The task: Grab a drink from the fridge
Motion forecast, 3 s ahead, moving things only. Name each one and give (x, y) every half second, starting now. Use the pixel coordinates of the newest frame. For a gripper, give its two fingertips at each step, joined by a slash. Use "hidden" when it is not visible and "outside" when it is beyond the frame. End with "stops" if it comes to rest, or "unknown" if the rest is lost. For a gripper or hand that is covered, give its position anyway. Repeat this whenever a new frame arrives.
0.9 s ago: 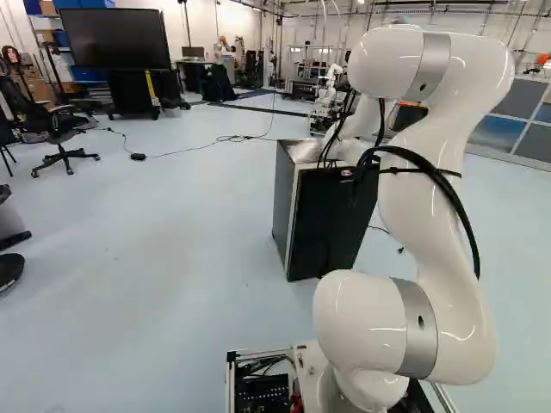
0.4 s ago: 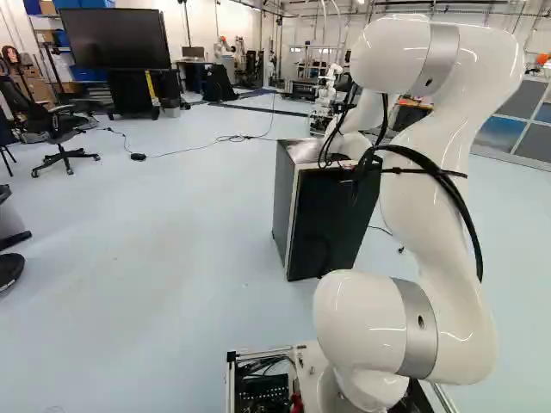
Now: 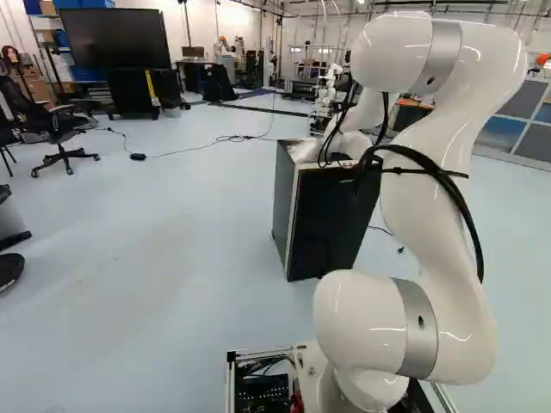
robot gripper: (336, 131)/(358, 132) (334, 130)/(356, 132) (329, 132)/(353, 133) (322, 137)/(347, 138) (315, 148)/(343, 150) (311, 162)/(341, 164) (308, 176)/(341, 178)

